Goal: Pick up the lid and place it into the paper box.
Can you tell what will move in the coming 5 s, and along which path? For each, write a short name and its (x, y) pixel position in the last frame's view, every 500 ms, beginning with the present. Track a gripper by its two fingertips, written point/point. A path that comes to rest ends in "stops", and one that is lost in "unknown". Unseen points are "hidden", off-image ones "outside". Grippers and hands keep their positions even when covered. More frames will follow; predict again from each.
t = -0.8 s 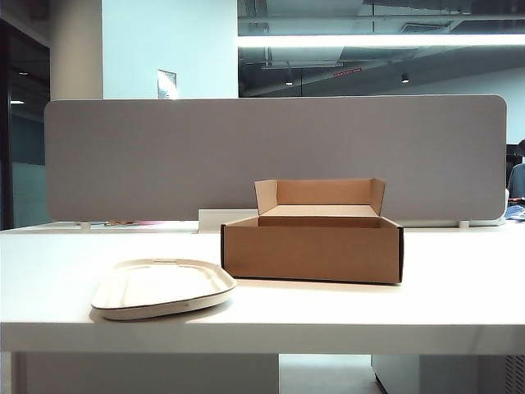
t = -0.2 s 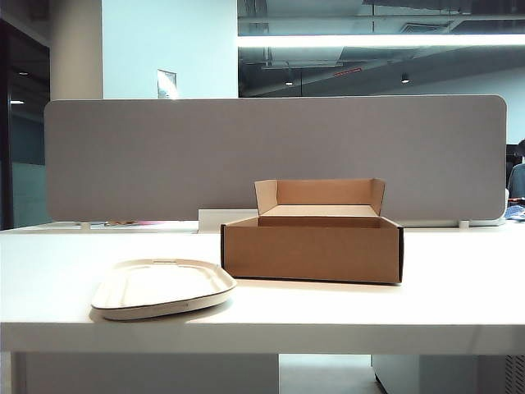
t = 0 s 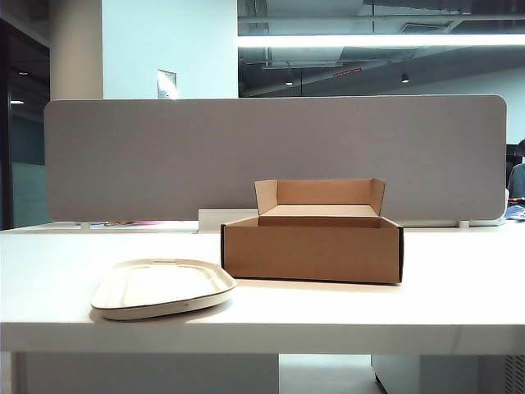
beige oval lid: (164, 287) (164, 287) (164, 287) (164, 287) (164, 287) (164, 287) (173, 287) (178, 208) (234, 150) (308, 160) (331, 215)
brown cardboard box: (313, 235) (313, 235) (313, 235) (313, 235) (313, 235) (314, 235) (323, 234) (326, 234) stops
robot's left gripper: outside outside outside (8, 88)/(10, 87) (61, 204)/(79, 196) (91, 277)/(130, 254) (135, 274)/(142, 269) (128, 202)/(131, 201) (183, 82)/(186, 80) (254, 128)/(257, 126) (279, 174)/(283, 173)

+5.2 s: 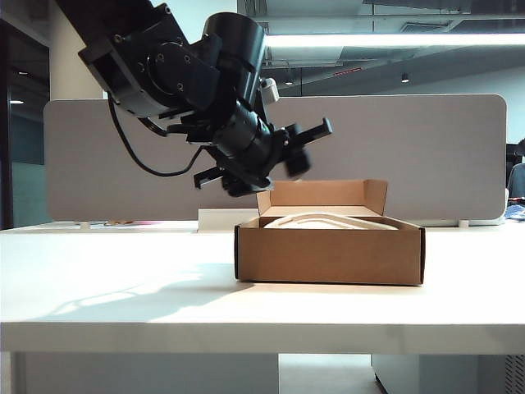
robot's left gripper: (274, 184)/(295, 177) (228, 88)/(264, 81) (162, 42)/(165, 41) (89, 47)/(91, 47) (3, 59)/(5, 59) outside outside outside outside outside outside

